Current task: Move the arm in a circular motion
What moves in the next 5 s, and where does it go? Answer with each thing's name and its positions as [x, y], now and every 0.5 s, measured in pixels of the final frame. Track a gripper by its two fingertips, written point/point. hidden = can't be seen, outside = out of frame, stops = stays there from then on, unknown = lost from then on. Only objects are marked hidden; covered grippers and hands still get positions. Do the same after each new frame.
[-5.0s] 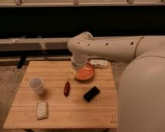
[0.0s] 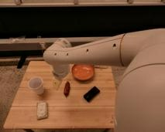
robot's right gripper: [56, 88]/[66, 72] [56, 89]/[66, 73] [56, 89]/[66, 73] [57, 89]/[67, 73] [57, 89]/[68, 73] [58, 90]/[69, 74] [59, 90]/[70, 74] [60, 90]/[71, 74] [61, 90]/[71, 74] [61, 90]/[72, 74] [62, 89]/[73, 74]

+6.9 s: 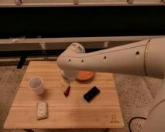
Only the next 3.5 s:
robot's right gripper: [63, 89]/[73, 74] [75, 85]/[85, 70] [83, 78]/[93, 65] [74, 72]/[83, 59] [63, 69]/[71, 56] [51, 74]/[56, 59] [41, 87]/[45, 71] [49, 98]/[53, 81]

